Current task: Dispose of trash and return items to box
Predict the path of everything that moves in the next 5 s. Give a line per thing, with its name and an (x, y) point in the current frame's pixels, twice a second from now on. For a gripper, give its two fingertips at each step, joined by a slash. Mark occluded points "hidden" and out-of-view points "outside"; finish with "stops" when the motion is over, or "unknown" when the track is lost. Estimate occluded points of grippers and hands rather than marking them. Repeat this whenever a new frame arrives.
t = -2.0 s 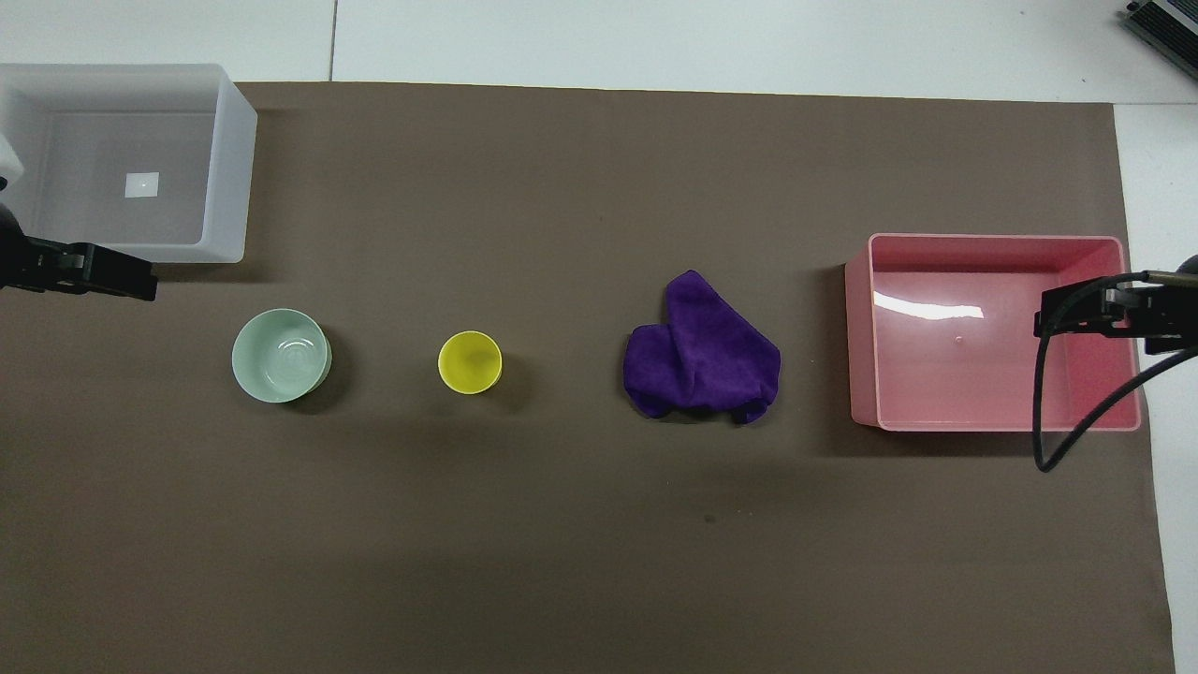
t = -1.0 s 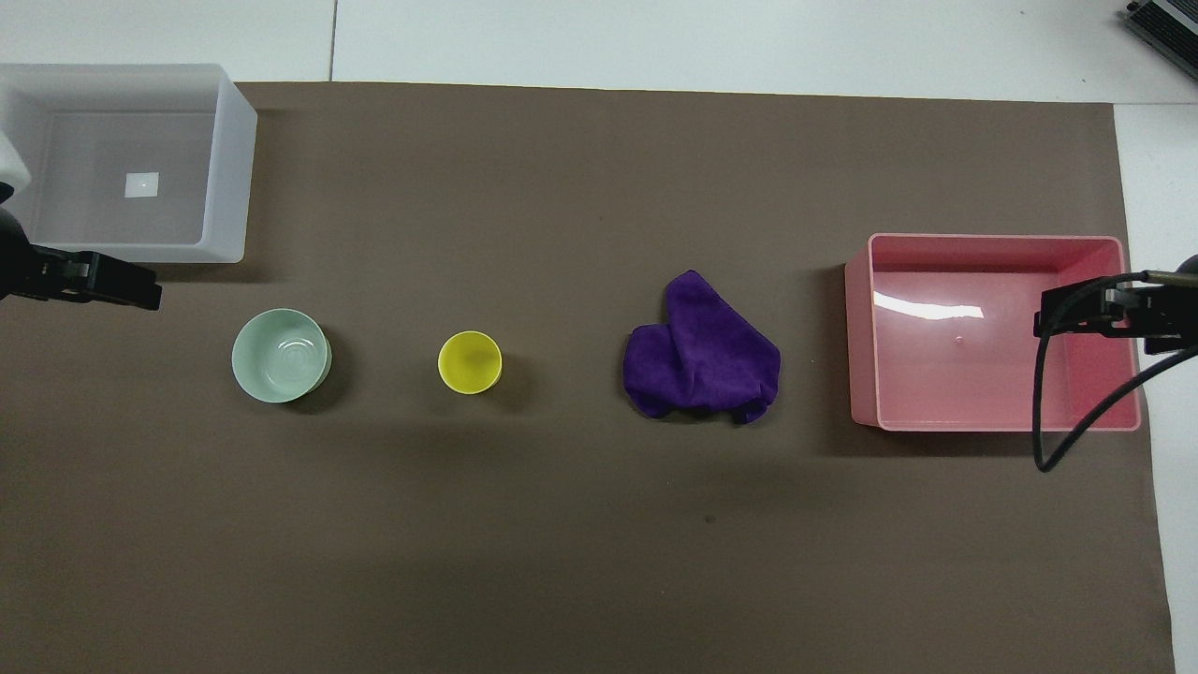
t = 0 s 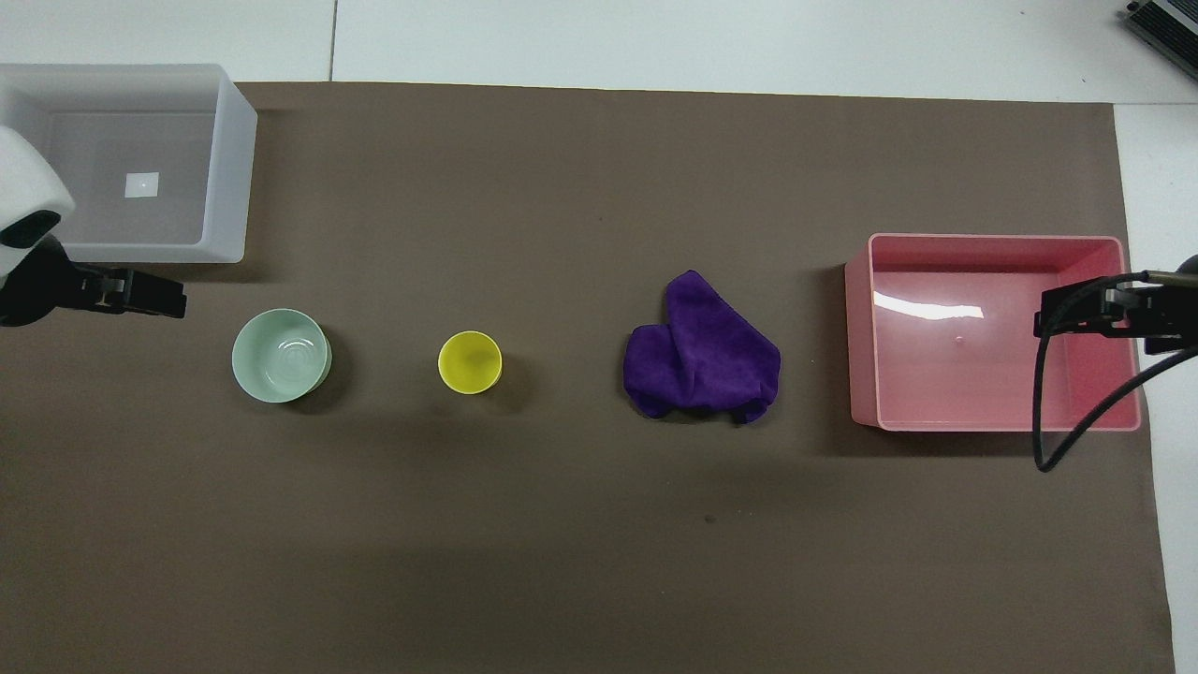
pale green bowl: (281, 356) (281, 356) (281, 356) (282, 354) (284, 341) (222, 267) (133, 168) (127, 154) (135, 164) stops
purple cloth: (702, 356) (702, 356) (702, 356) (702, 356) (702, 356) (702, 356) (702, 356) (702, 356) (702, 356) (704, 357) (728, 354)
robot's left gripper: (174, 303)/(78, 296) (243, 332)/(163, 327) (277, 342)/(207, 339) (280, 353)/(232, 351) (250, 340)/(248, 340) (179, 267)/(176, 267) (86, 171)/(84, 172) (80, 152)/(78, 153) (102, 176)/(100, 176) (110, 176)/(93, 179) (99, 140)/(30, 148)
robot's right gripper: (1148, 340)/(1042, 325) (1148, 340)/(1042, 325) (1148, 340)/(1042, 325) (1148, 344)/(1043, 328) (1087, 331)/(990, 320) (930, 316)/(845, 311) (799, 310)/(725, 309) (747, 335)/(679, 340) (745, 365)/(680, 371) (728, 375)/(701, 376) (733, 361)/(730, 361)

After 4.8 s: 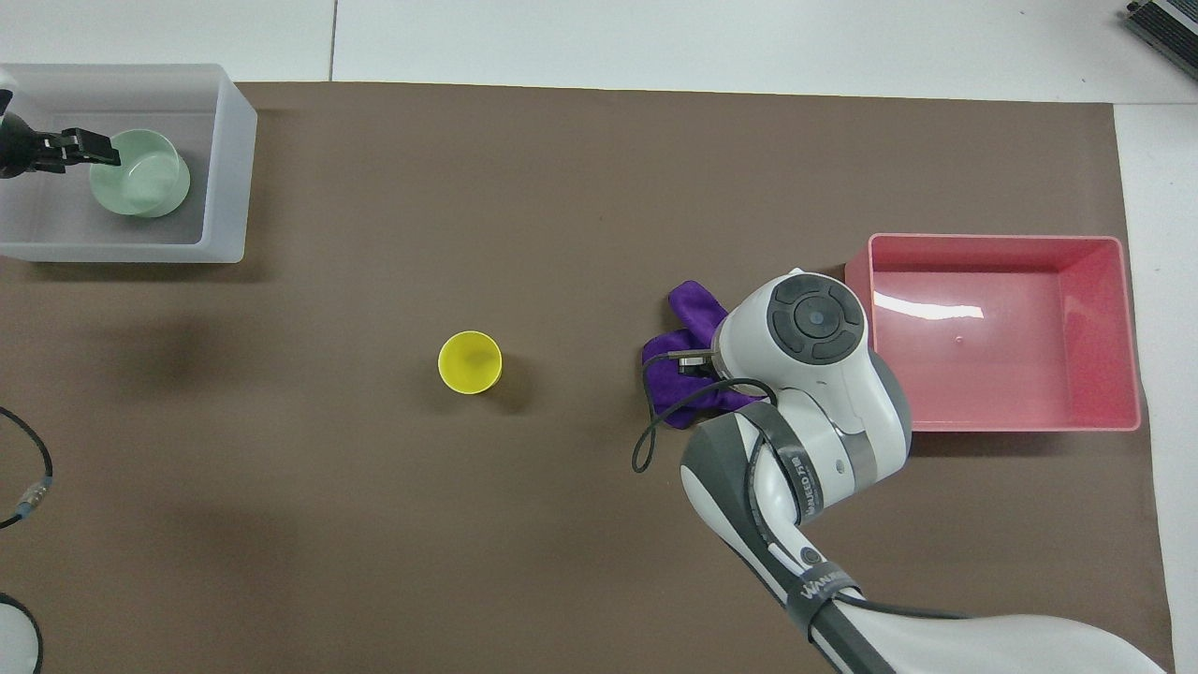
yellow cup: (470, 361) (470, 361) (470, 361) (470, 361) (470, 361) (468, 361) (461, 346) (426, 308) (277, 240) (150, 187) (119, 166)
purple cloth: (708, 359) (761, 345) (875, 305) (1034, 296) (1032, 313) (991, 330) (974, 334) stops
robot's left gripper: (110, 156)/(60, 163) (104, 149)/(27, 152) (217, 225)/(135, 226) (385, 271)/(307, 274) (464, 329)/(394, 329) (455, 356)/(417, 355) (440, 352)/(437, 352) (414, 311)/(411, 311) (240, 230)/(237, 230) (95, 179)/(92, 179) (73, 156)/(70, 156)
robot's right gripper: (721, 370)/(718, 370) (782, 340)/(778, 340) (912, 304)/(909, 303) (1106, 281)/(1101, 280) (1089, 310)/(1085, 309) (1025, 326)/(1021, 326) (996, 331)/(991, 330) (1027, 320)/(969, 317) (1004, 319)/(926, 309) (1018, 319)/(928, 307) (1110, 320)/(1003, 310)

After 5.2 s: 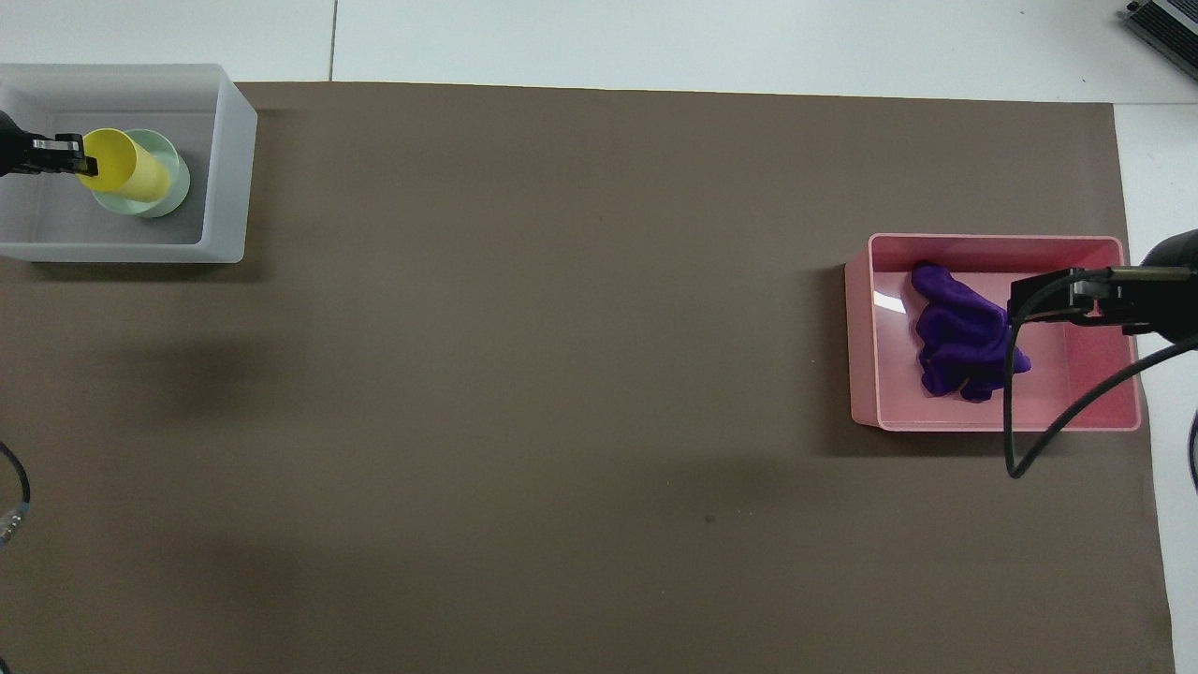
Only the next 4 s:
robot's left gripper: (87, 165)/(85, 165) (81, 171)/(78, 171) (95, 173)/(89, 173) (96, 148)/(37, 153) (141, 191)/(57, 185) (152, 240)/(62, 227) (139, 279)/(42, 263) (127, 287)/(26, 277) (131, 285)/(30, 279)
robot's right gripper: (1125, 320)/(1015, 312) (1129, 331)/(1020, 322) (1154, 345)/(1044, 334) (1155, 342)/(1045, 337) (1155, 343)/(1046, 338) (1162, 345)/(1053, 338) stops

